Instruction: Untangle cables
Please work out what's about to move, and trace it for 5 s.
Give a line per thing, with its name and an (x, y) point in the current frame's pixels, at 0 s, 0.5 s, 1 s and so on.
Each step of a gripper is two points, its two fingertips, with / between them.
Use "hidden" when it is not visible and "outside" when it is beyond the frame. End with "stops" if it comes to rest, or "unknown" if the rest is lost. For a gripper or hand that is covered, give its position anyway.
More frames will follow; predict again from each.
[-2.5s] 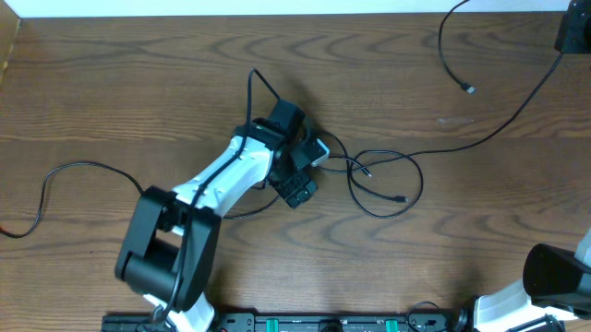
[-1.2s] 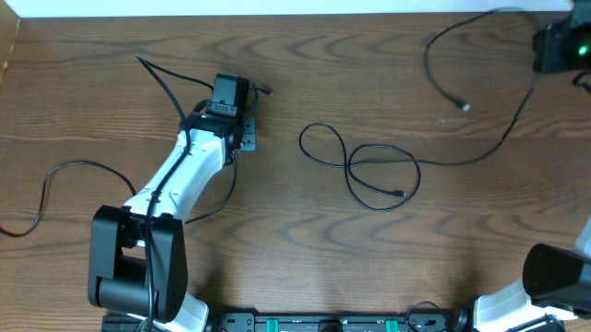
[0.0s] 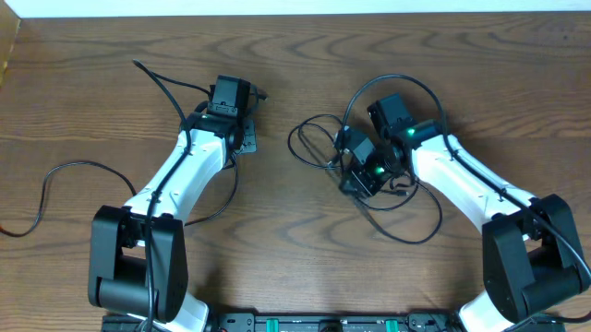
long looped black cable: (358, 170) (358, 170) (358, 168) (360, 163) (385, 149) (470, 137) (558, 160) (579, 184) stops
robot's left gripper: (231, 138)/(232, 137) (231, 138)/(232, 137) (231, 138)/(232, 137) (229, 138)/(234, 137) (223, 138)/(240, 137) (221, 142)/(241, 140) (220, 144)/(241, 143) (219, 144)/(242, 143) (208, 154)/(232, 151) (147, 174)/(174, 155) (128, 210)/(150, 185)
robot's right gripper: (341, 189)/(351, 178) (338, 192)/(358, 173) (343, 190)/(357, 176) (351, 185)/(356, 180) (372, 166)/(372, 166) (460, 137)/(460, 137) (567, 163)/(567, 163) (561, 154)/outside (501, 92)/(546, 97) (403, 118)/(444, 107) (388, 133)/(427, 120)

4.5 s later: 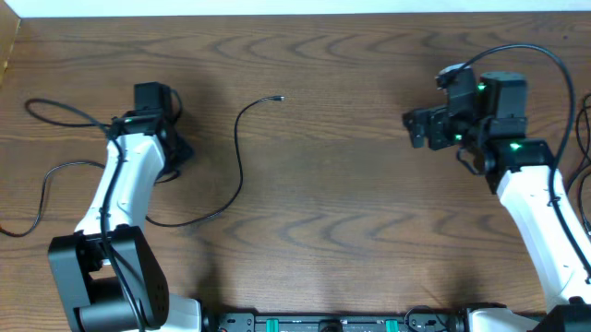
shorter black USB cable: (135, 190) (135, 190) (136, 189) (142, 185) (182, 164) (244, 145) (272, 142) (272, 139) stops
robot's left gripper: (147, 174)/(174, 155) (128, 210)/(150, 185) (137, 212)/(156, 190) (148, 201)/(149, 200) (193, 176)/(195, 175) (287, 166)/(288, 166) (294, 171)/(308, 168) (217, 173)/(249, 161) (188, 185)/(219, 168) stops
robot's right gripper: (403, 118)/(444, 107) (388, 133)/(427, 120) (390, 135)/(427, 123) (391, 135)/(427, 123) (395, 134)/(432, 123) (397, 138)/(434, 128) (395, 146)/(429, 142) (351, 165)/(380, 162) (351, 172)/(377, 170) (348, 160)/(376, 159) (359, 168)/(386, 167)

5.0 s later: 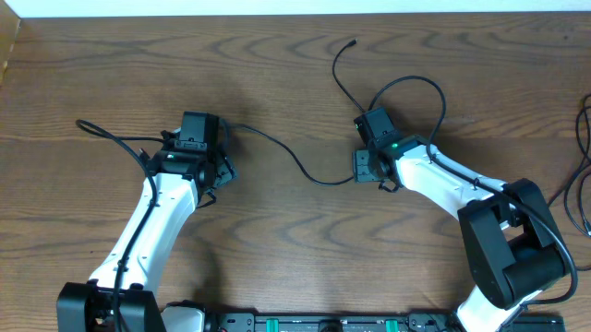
shorter black USB cable: (275, 139) (277, 143) (277, 143) (278, 144) (280, 147) (292, 152) (322, 162) (326, 163) (321, 161) (362, 141) (413, 116)
robot's right gripper: (359, 168)/(386, 167) (364, 172)/(392, 170) (364, 172)/(392, 170) (366, 173)/(388, 172) (373, 175)/(382, 174) (375, 181)/(388, 179) (421, 182)/(439, 179) (384, 179)/(426, 179) (384, 174)/(415, 179) (393, 174)/(399, 176) (406, 155)/(406, 155)

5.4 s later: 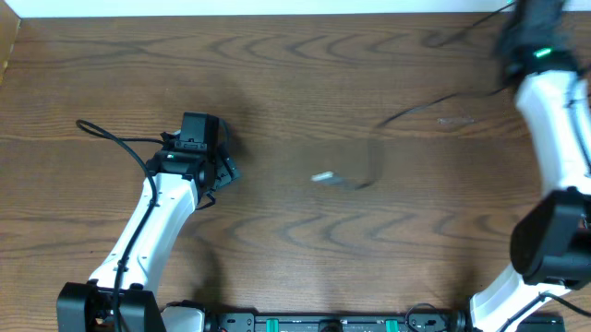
shorter black USB cable: (454, 96) (582, 106) (576, 115) (576, 116) (576, 127) stops
robot's right gripper: (549, 32)/(549, 32) outside outside outside outside outside (503, 76)/(548, 84) (421, 114)/(459, 110) (433, 141)/(472, 139) (452, 130)/(494, 131) (517, 128)/(557, 141)

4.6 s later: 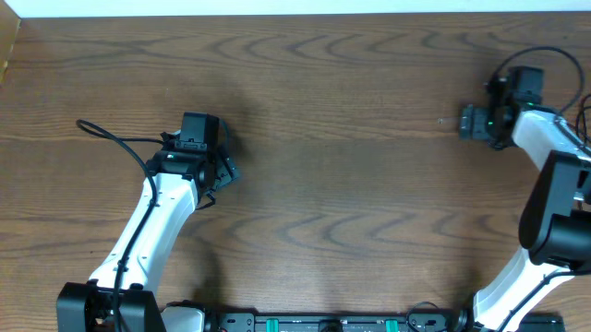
shorter black USB cable: (576, 131) (576, 131) (576, 131) (577, 133) (578, 140) hidden hidden (574, 171) stops
robot's right gripper: (462, 126)/(505, 129) (526, 130)/(565, 146) (534, 134)/(553, 143) (533, 137)/(547, 144) (559, 145)/(559, 145) outside outside (524, 102)/(565, 121) (417, 116)/(459, 112) (397, 121)/(438, 113) (397, 121)/(438, 113)

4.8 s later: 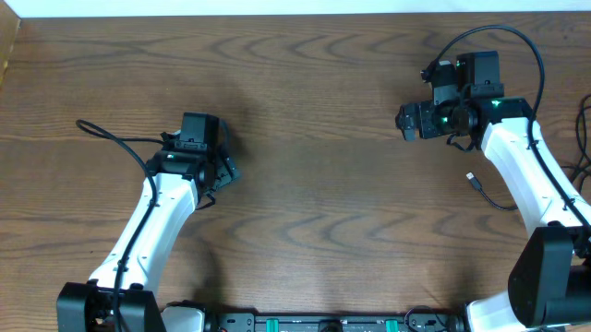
robot's left gripper: (183, 188)/(222, 170) (183, 177)/(222, 158) (185, 136)/(229, 123) (178, 154)/(225, 151) (171, 181)/(217, 178) (168, 190)/(214, 187) (162, 189)/(210, 185) stops
robot's right gripper: (397, 121)/(438, 113) (397, 121)/(438, 113) (397, 121)/(438, 113) (397, 121)/(438, 113) (397, 121)/(438, 113) (397, 121)/(438, 113) (397, 121)/(438, 113) (397, 121)/(438, 113) (397, 121)/(438, 113) (404, 103)/(449, 91) (412, 93)/(462, 83)

